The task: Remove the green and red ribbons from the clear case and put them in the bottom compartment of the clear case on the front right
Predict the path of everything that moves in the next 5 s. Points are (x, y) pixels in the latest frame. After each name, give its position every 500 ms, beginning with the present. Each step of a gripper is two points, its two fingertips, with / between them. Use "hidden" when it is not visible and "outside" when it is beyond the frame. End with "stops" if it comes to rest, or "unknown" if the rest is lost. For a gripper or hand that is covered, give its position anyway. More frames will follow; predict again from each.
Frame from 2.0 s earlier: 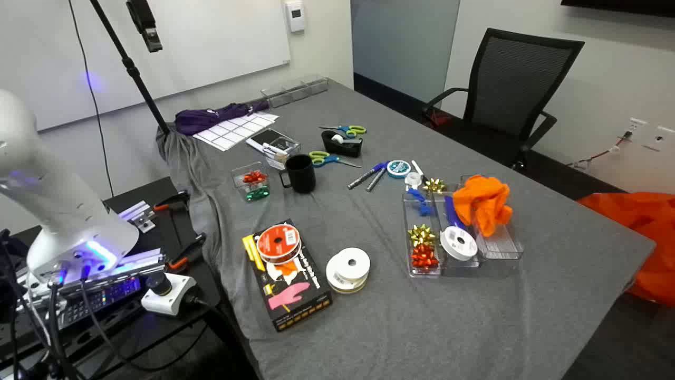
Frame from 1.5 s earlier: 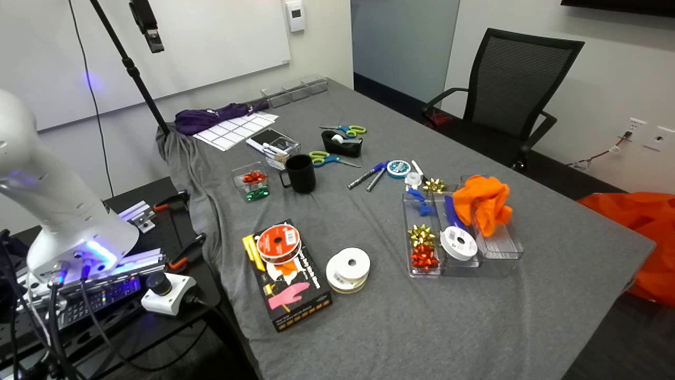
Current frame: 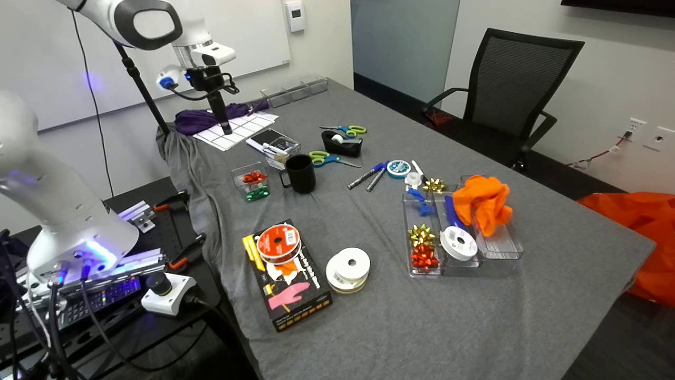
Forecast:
red gift bow: (254, 177) (254, 177) (254, 177) (254, 177) (254, 177) (254, 177) (252, 176) (251, 175) (248, 170) (249, 156) (251, 139)
gripper: (230, 131)/(225, 121) (236, 137)/(231, 125) (243, 142)/(238, 128) (244, 162)/(240, 149) (249, 172)/(247, 166) (257, 179)/(255, 169) (259, 181)/(256, 171) (259, 181)/(257, 174) (257, 174)/(257, 173) (253, 151)/(253, 151) (256, 142)/(256, 142)

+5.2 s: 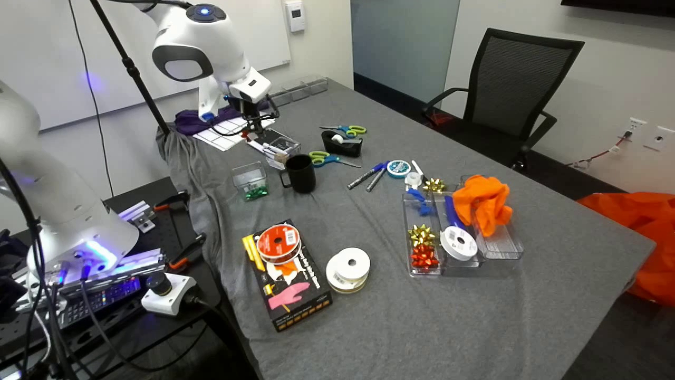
red gift bow: (252, 132) (285, 117) (302, 114) (318, 124) (341, 140) (355, 156) (361, 155) (368, 158) (379, 171) (398, 196) (411, 209)
gripper: (262, 135)/(262, 135) (292, 117)/(292, 117) (311, 118)/(311, 117) (322, 117)/(322, 117) (347, 146)/(347, 146) (357, 165)/(357, 165) (366, 159)/(366, 159) (365, 159)/(366, 158) (380, 179)/(380, 179) (395, 208)/(396, 208) (408, 216)/(408, 216)

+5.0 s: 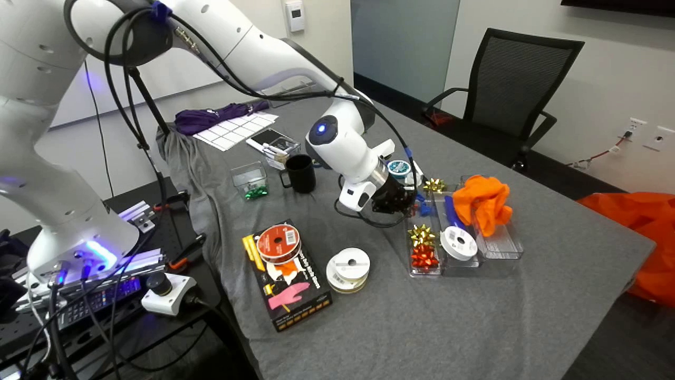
gripper: (408, 216)/(408, 216) (415, 221)/(415, 221) (419, 222)/(419, 222) (418, 220)/(431, 218) (410, 220)/(438, 212) (408, 215)/(437, 206) (414, 206)/(431, 200) (414, 198)/(428, 193) (405, 195)/(406, 195) (363, 208)/(363, 208) (357, 209)/(357, 209)

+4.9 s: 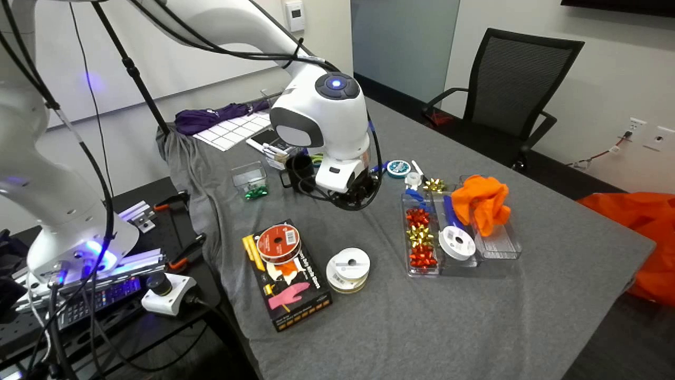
gripper: (358, 209)/(358, 209) (329, 214)/(329, 214) (287, 200)/(288, 200) (248, 183)/(259, 175) (227, 172)/(249, 158) (226, 169)/(250, 154) (234, 167)/(254, 156) (240, 175)/(251, 171) (244, 181)/(258, 175) (251, 188)/(262, 183) (255, 188)/(266, 182)

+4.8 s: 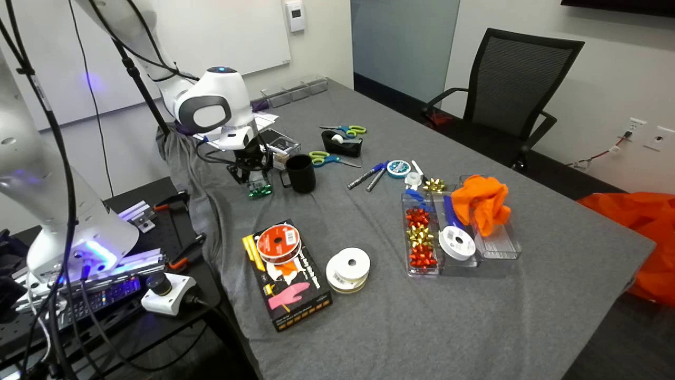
green gift bow: (259, 190) (259, 191) (255, 185) (245, 169) (237, 158) (239, 150) (254, 140) (282, 132) (309, 132) (330, 139) (351, 145)
gripper: (252, 189)/(267, 181) (260, 191)/(262, 189) (260, 190)/(260, 190) (246, 166)/(246, 166) (238, 155)/(238, 155) (237, 148)/(237, 148) (254, 138)/(254, 138) (282, 131)/(282, 131) (299, 128)/(300, 128) (309, 122)/(310, 121) (349, 138)/(349, 138)

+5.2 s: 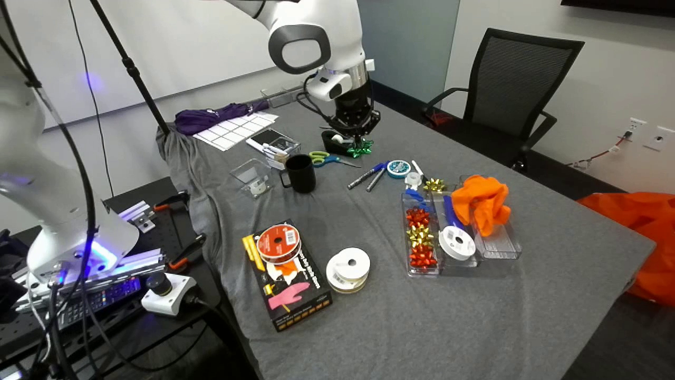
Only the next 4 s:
green gift bow: (360, 148) (372, 155) (385, 163) (400, 181) (408, 193) (413, 196) (416, 201) stops
gripper: (360, 146)/(360, 146) (373, 147)/(373, 147) (378, 151)/(378, 151) (400, 182)/(400, 182) (408, 193)/(408, 193) (412, 193)/(412, 193) (420, 198)/(420, 198) (403, 203)/(416, 204) (402, 179)/(432, 180)

